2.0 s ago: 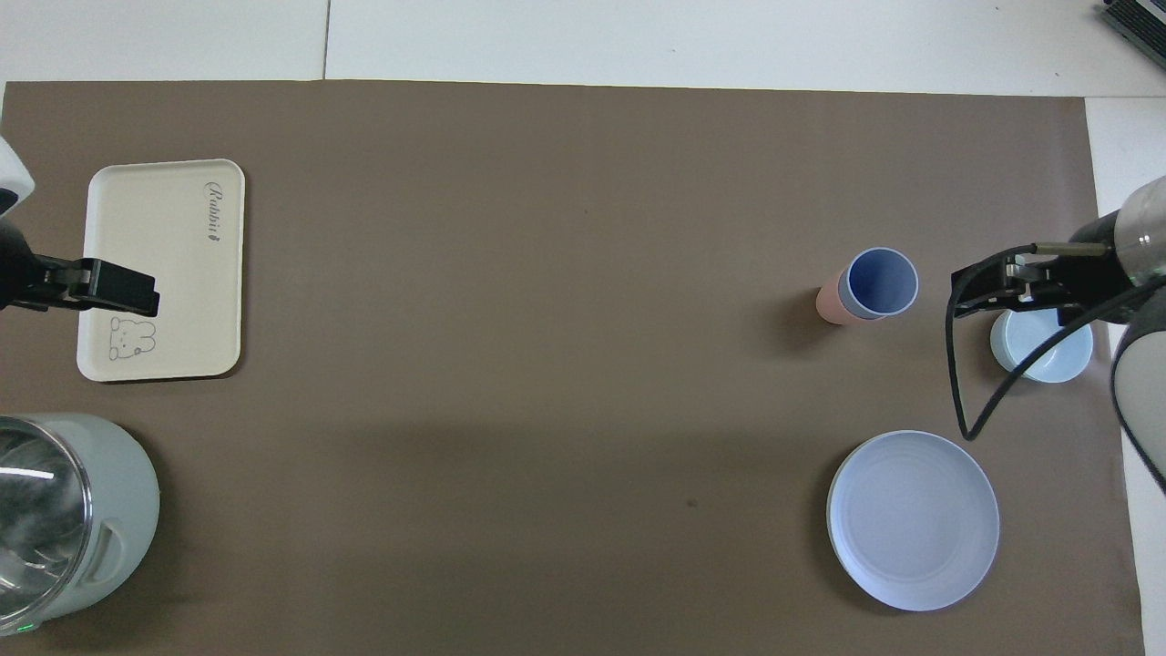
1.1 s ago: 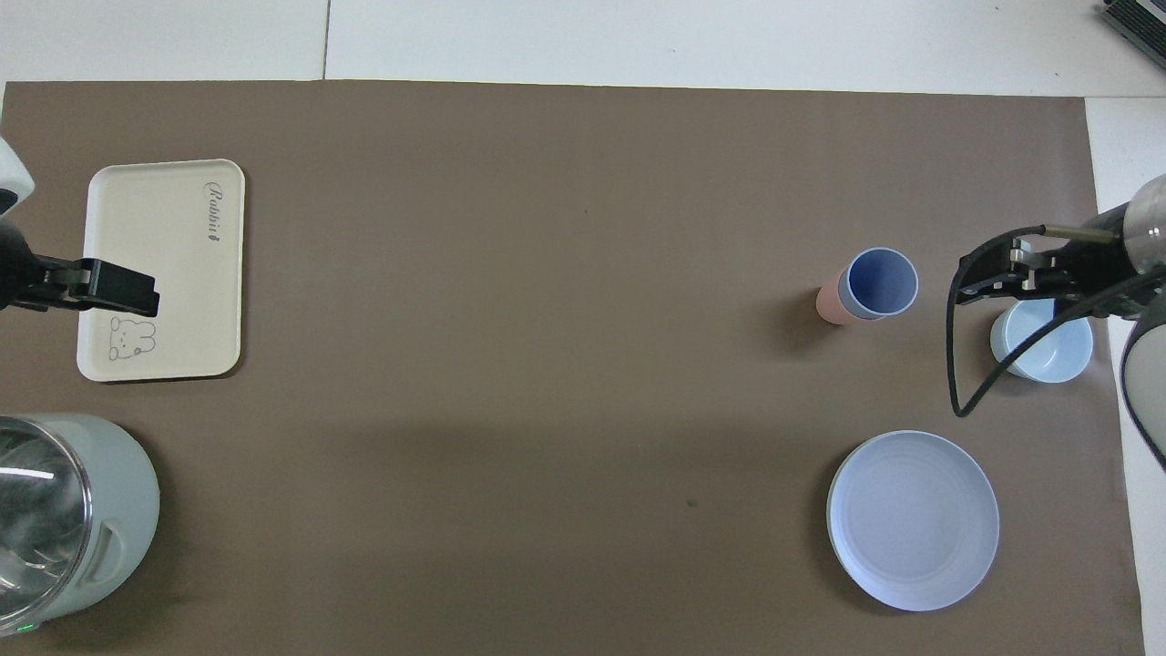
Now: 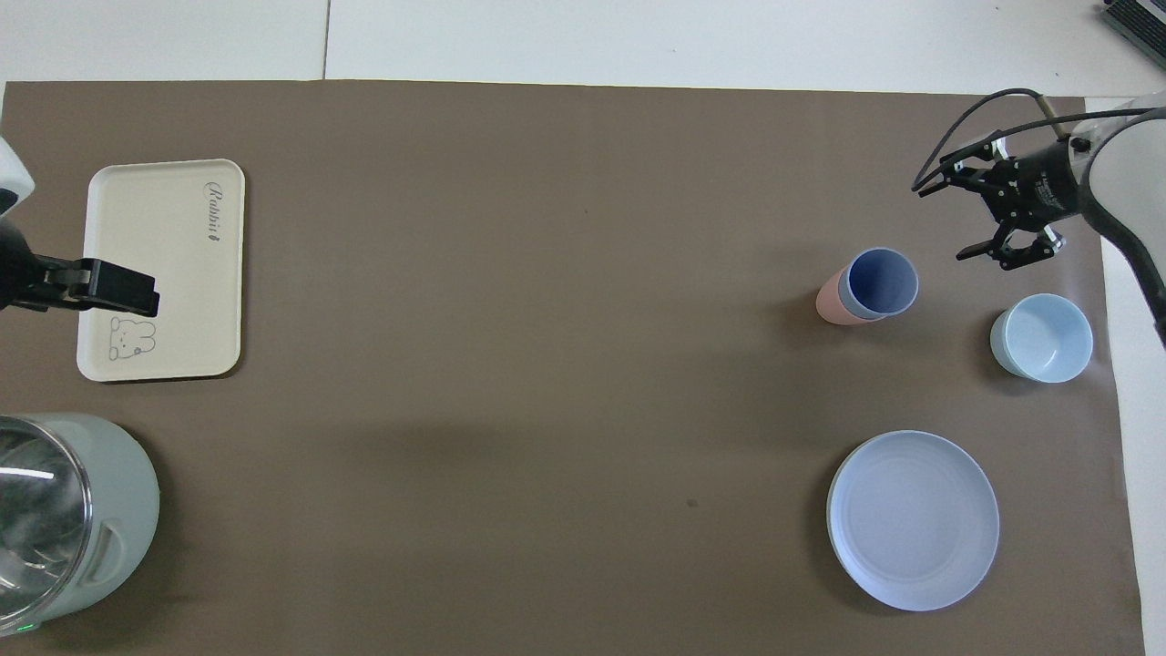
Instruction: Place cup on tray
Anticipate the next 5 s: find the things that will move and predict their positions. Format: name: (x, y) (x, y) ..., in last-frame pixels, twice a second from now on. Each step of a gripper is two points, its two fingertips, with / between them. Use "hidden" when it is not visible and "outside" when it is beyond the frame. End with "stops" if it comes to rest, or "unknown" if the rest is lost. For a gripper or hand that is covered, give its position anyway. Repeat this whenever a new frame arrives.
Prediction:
blue cup: (871, 286) (871, 286) (871, 286) (856, 290) (840, 311) (799, 307) (672, 281) (570, 295) (535, 288) (540, 278) (547, 273)
pink cup: (858, 293) (858, 293) (858, 293) (845, 298) (827, 318) (788, 315) (671, 289) (580, 302) (549, 299) (554, 293) (559, 287)
robot's right gripper: (957, 252)/(922, 194) (911, 273)/(883, 219) (870, 311)/(844, 259) (846, 323)/(827, 272) (828, 350)/(806, 300) (798, 348)/(775, 298) (683, 322)/(668, 264) (594, 342)/(578, 278) (560, 336)/(553, 270) (565, 332)/(560, 266) (567, 330)/(563, 264)

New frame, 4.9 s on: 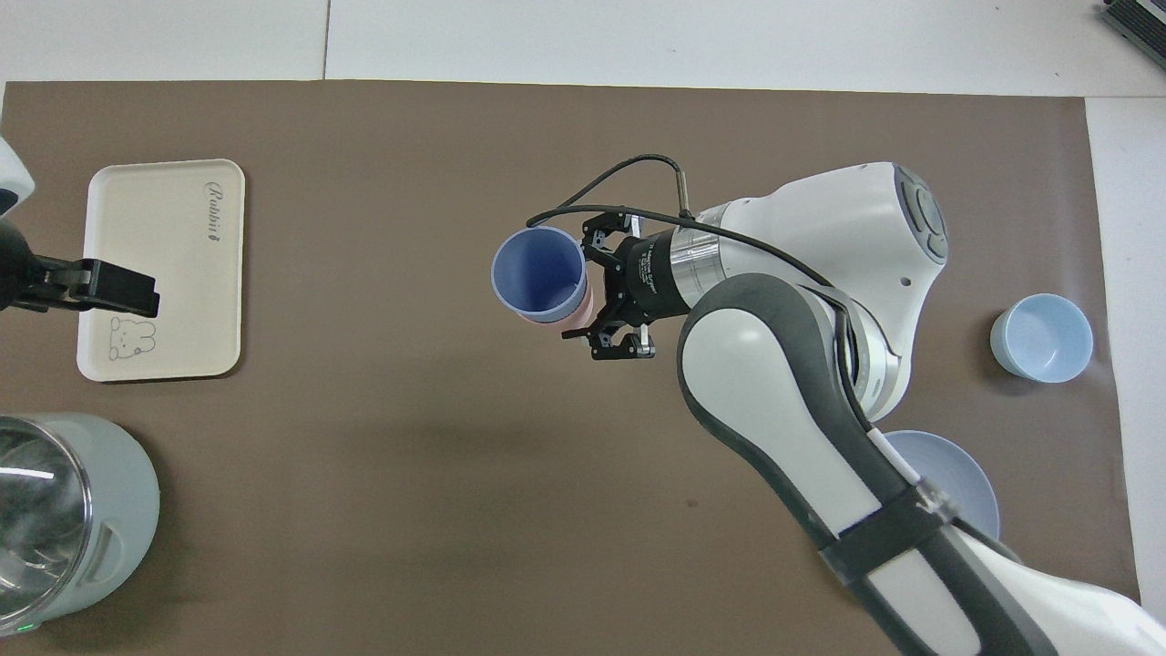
blue cup: (543, 275) (556, 266) (557, 268) (559, 268) (551, 258) (488, 248) (243, 187) (127, 232) (116, 261) (131, 272) (129, 272)
pink cup: (556, 290) (569, 281) (570, 281) (573, 281) (572, 281) (570, 277) (662, 251) (803, 279) (858, 292) (869, 294) (871, 293)
robot's left gripper: (146, 304)/(43, 300) (258, 231)/(166, 265) (491, 215)/(420, 260) (534, 255)/(504, 270) (518, 265)/(513, 268) (440, 253)/(434, 256) (177, 188)/(172, 191) (34, 230)/(29, 232) (95, 273)/(90, 275) (89, 244)/(37, 261) (95, 255)/(2, 257)
robot's right gripper: (567, 330)/(562, 265) (579, 321)/(576, 255) (580, 321)/(577, 255) (582, 322)/(578, 257) (585, 319)/(580, 253) (583, 321)/(578, 255) (669, 295)/(670, 234) (808, 313)/(804, 257) (862, 323)/(858, 270) (865, 325)/(860, 271) (897, 326)/(892, 263)

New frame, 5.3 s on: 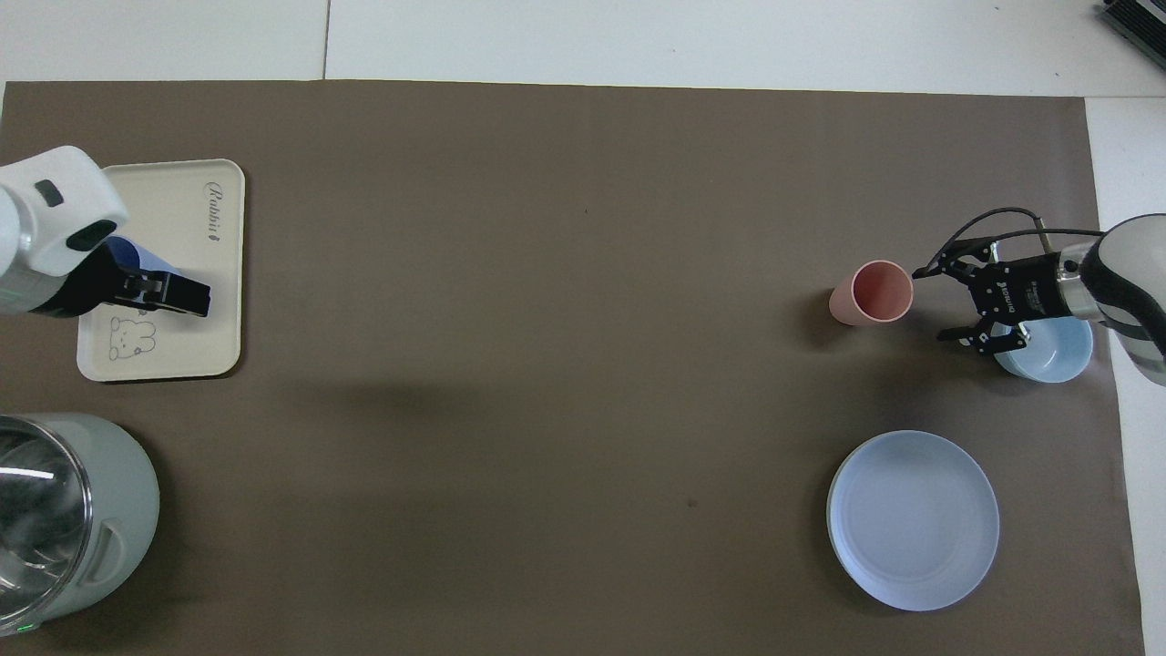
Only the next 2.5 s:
robot's left gripper: (199, 305)/(112, 294) (264, 318)/(176, 307) (151, 290)/(43, 285) (149, 274)/(41, 267) (156, 292)/(49, 284) (158, 299)/(53, 291)
robot's right gripper: (937, 332)/(914, 276) (1012, 328)/(953, 288) (966, 336)/(891, 313) (958, 322)/(872, 311) (1039, 304)/(941, 295) (1054, 298)/(954, 292)

